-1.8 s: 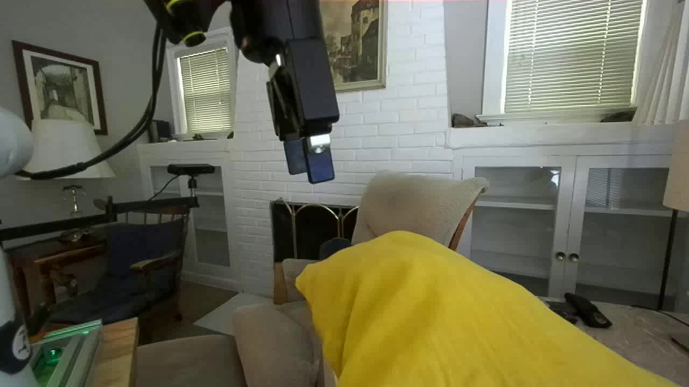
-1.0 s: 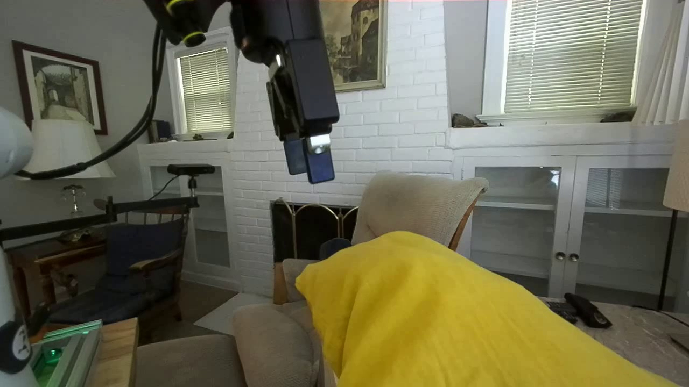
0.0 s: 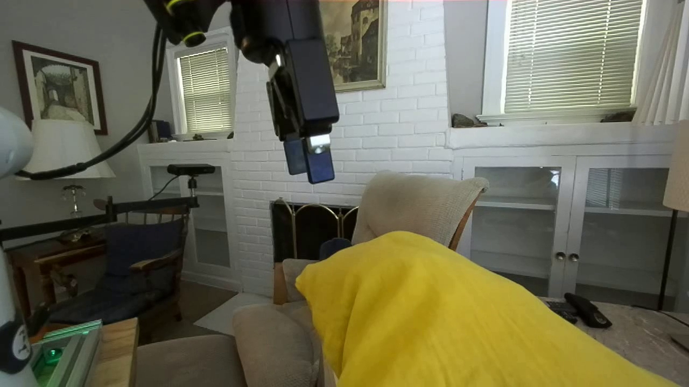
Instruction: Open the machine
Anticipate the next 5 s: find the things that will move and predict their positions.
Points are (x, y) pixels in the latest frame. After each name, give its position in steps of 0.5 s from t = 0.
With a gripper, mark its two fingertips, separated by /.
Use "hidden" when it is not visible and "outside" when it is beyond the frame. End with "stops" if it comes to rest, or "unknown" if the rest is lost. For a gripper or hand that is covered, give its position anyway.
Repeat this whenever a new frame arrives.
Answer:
gripper: (322, 181)/(302, 175) (323, 180)/(302, 174) (318, 171)/(293, 169) (318, 166)/(289, 163) (321, 159)/(286, 161) (321, 156)/(284, 164) (322, 156)/(284, 164) (324, 148)/(287, 163) (323, 149)/(290, 168) (336, 161)/(304, 181) (339, 183)/(306, 200)

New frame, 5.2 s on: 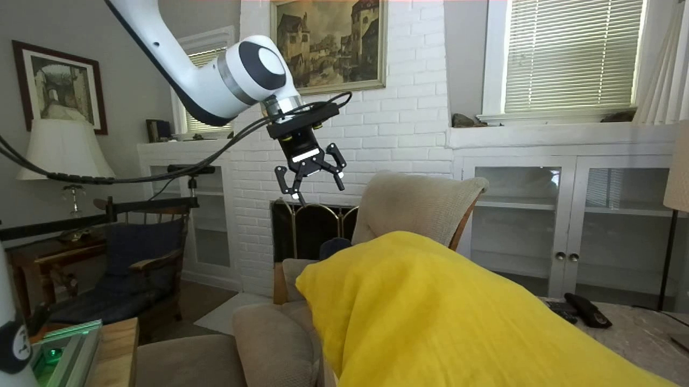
gripper: (341, 190)/(307, 206) (353, 201)/(319, 219) (361, 214)/(328, 232) (363, 222)/(330, 239) (365, 222)/(332, 240) (365, 232)/(331, 250) (359, 252)/(338, 262) (359, 259)/(357, 260) (368, 267)/(367, 267) (368, 272)/(368, 272) (364, 274)/(364, 275)

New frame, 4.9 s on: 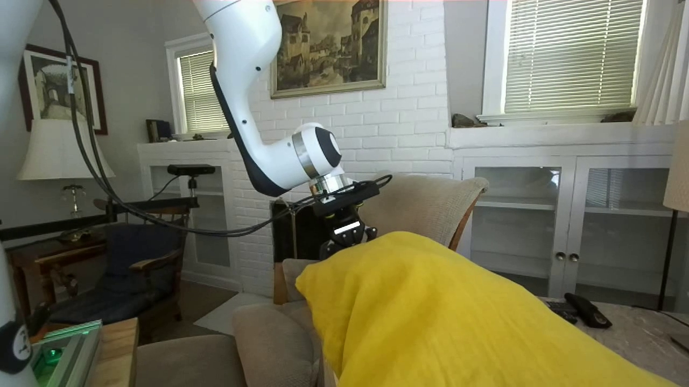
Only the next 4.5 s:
gripper: (365, 274)/(364, 274) (362, 278)/(362, 278) (363, 278)/(363, 278) (365, 278)/(365, 278) (365, 280)/(365, 280) (365, 278)/(365, 279) (365, 252)/(364, 253) (361, 230)/(341, 238) (350, 197)/(312, 206) (349, 188)/(311, 197)

